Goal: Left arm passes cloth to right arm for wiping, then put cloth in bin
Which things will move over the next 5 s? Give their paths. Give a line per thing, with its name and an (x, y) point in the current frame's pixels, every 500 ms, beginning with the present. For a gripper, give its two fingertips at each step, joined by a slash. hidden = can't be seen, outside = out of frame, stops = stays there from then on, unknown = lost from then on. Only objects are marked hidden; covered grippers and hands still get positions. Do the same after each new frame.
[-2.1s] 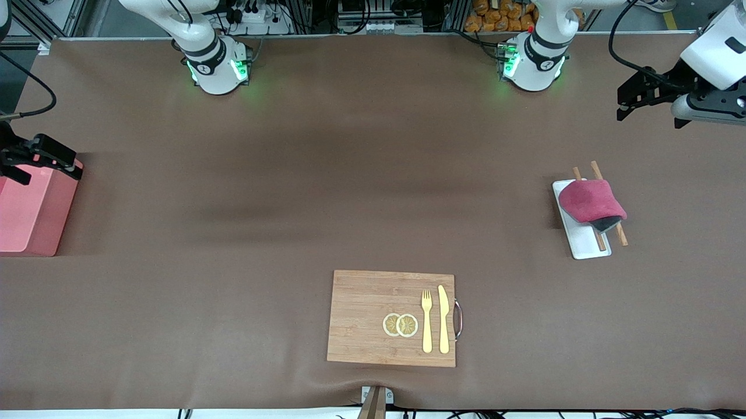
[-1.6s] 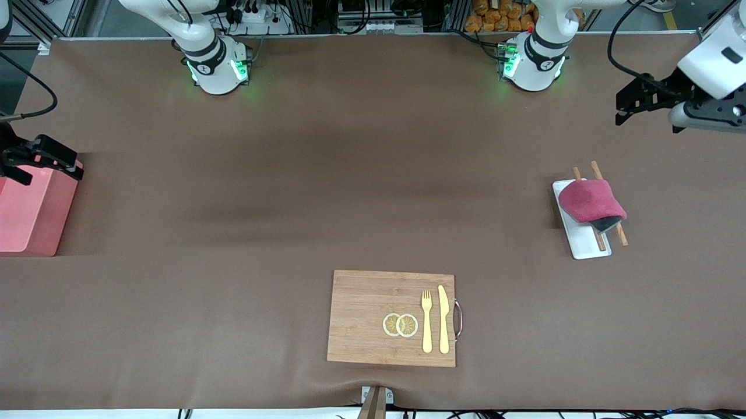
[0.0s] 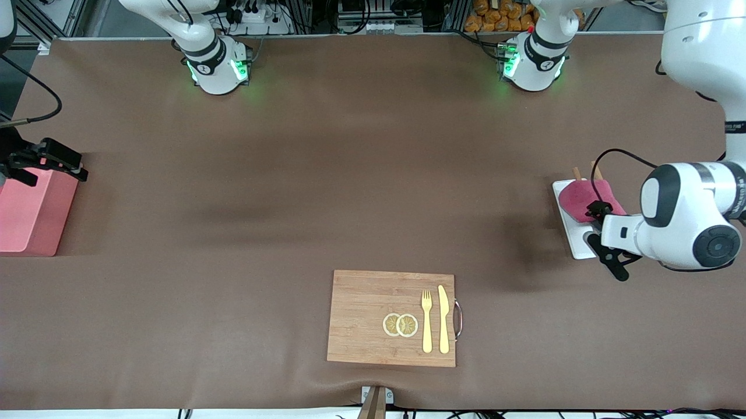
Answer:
pink cloth: (592, 204) (592, 204) (592, 204) (593, 206) (595, 209) (593, 210) (561, 206) (469, 199) (372, 188) (300, 166) (284, 157)
robot's left gripper: (589, 213)/(611, 240) (585, 214)/(606, 239) (588, 208)/(609, 232) (587, 207)/(602, 222) (595, 212)/(597, 215) (616, 210)/(617, 211) (580, 201)/(581, 201) (470, 190)/(471, 190) (364, 172)/(366, 172) (295, 152)/(296, 152) (272, 144)/(273, 144)
robot's right gripper: (38, 182)/(84, 177) (39, 182)/(85, 178) (39, 183)/(85, 178) (40, 183)/(86, 178) (39, 183)/(85, 178) (40, 183)/(85, 178) (68, 165)/(108, 165) (136, 134)/(168, 152) (203, 127)/(226, 157) (223, 135)/(241, 168) (239, 135)/(256, 168)

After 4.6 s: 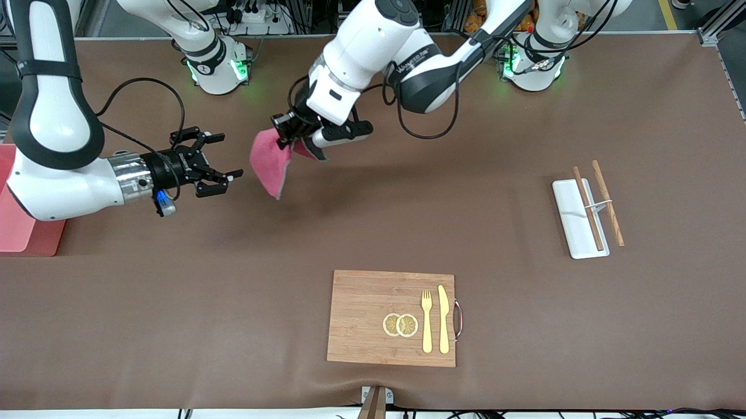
pink cloth: (280, 159) (286, 156) (292, 153) (280, 158) (255, 168) (216, 181) (154, 199) (107, 215) (118, 220) (200, 217) (255, 209)
robot's left gripper: (279, 145)/(280, 144) (272, 145)/(274, 144) (271, 145)/(273, 145) (270, 145)/(272, 145) (268, 157)/(290, 154) (346, 217)/(375, 199) (456, 246)/(487, 225) (549, 228)/(584, 210) (579, 205)/(618, 193) (605, 180)/(651, 178) (623, 154)/(672, 160)
robot's right gripper: (226, 136)/(243, 169) (241, 134)/(259, 167) (274, 136)/(286, 156) (277, 148)/(278, 150) (248, 162)/(249, 163) (207, 183)/(209, 184) (135, 198)/(136, 198) (91, 224)/(93, 224) (85, 225)/(87, 225) (174, 225)/(175, 225) (263, 207)/(265, 208)

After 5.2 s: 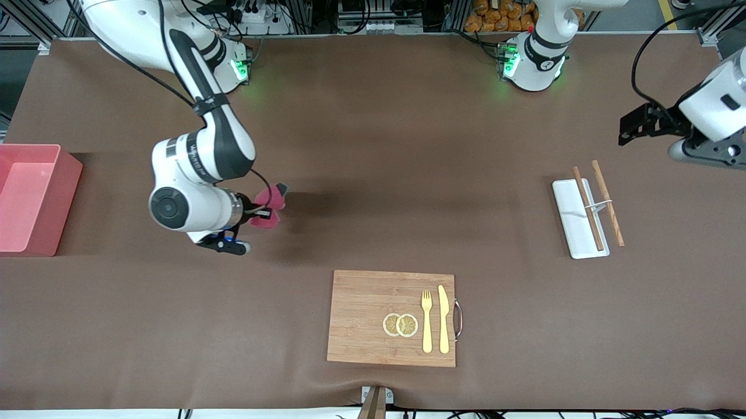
pink cloth: (267, 206) (195, 218) (113, 209) (17, 186) hidden (20, 213) stops
robot's left gripper: (622, 143)/(672, 150) (629, 122)/(681, 130) (630, 125)/(681, 133) (629, 143)/(681, 148) (621, 146)/(672, 151) stops
robot's right gripper: (260, 208)/(262, 209) (189, 223)/(190, 223) (103, 216)/(105, 216) outside outside outside/(6, 209) outside (24, 239)/(61, 226) (63, 231)/(102, 225) (66, 185)/(106, 185) (51, 162)/(93, 163)

